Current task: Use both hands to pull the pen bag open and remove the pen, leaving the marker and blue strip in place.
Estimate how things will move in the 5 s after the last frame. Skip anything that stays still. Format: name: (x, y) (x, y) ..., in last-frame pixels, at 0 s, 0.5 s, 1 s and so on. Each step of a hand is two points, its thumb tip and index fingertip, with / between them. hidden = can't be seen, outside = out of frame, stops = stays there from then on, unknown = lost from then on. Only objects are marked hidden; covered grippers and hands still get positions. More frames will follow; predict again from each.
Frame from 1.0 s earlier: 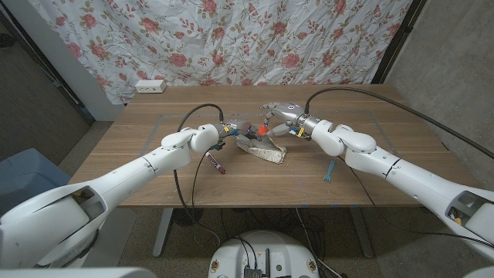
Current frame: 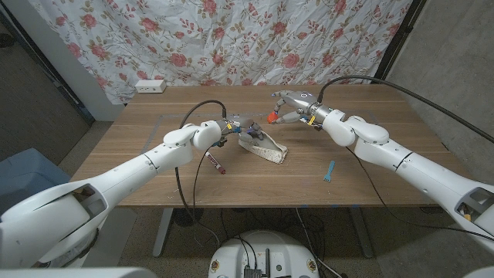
small orange strawberry-shaped object: (272, 117) (279, 113) (285, 112) (290, 113) (295, 114) (298, 118) (299, 122) (299, 125) stops
left robot hand: (255, 141)/(262, 139) (257, 141)/(264, 140) (257, 140)/(264, 139) (256, 136)/(262, 136) (254, 130)/(260, 130) (251, 124)/(257, 122) (246, 119)/(252, 115) (238, 116)/(243, 111) (228, 113)/(232, 107) (220, 115)/(225, 109) (215, 116)/(220, 110)
right robot hand: (274, 122)/(275, 113) (280, 118)/(283, 109) (286, 117)/(289, 108) (292, 117)/(294, 109) (297, 119)/(299, 110) (299, 122)/(302, 114) (299, 127)/(303, 118) (299, 130)/(303, 121) stops

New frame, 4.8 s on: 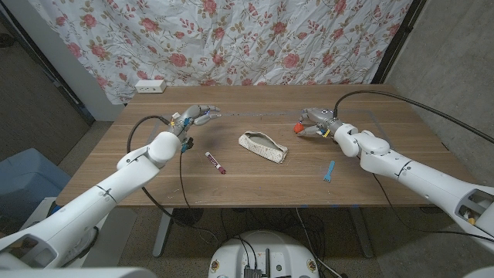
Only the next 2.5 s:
left robot hand: (216, 116)/(221, 110) (214, 116)/(218, 110) (212, 116)/(215, 109) (209, 115)/(211, 107) (207, 113)/(207, 105) (204, 113)/(205, 105)
right robot hand: (297, 134)/(299, 123) (297, 130)/(299, 118) (297, 127)/(298, 113) (297, 122)/(299, 108) (298, 110)/(301, 101) (302, 102)/(303, 97)

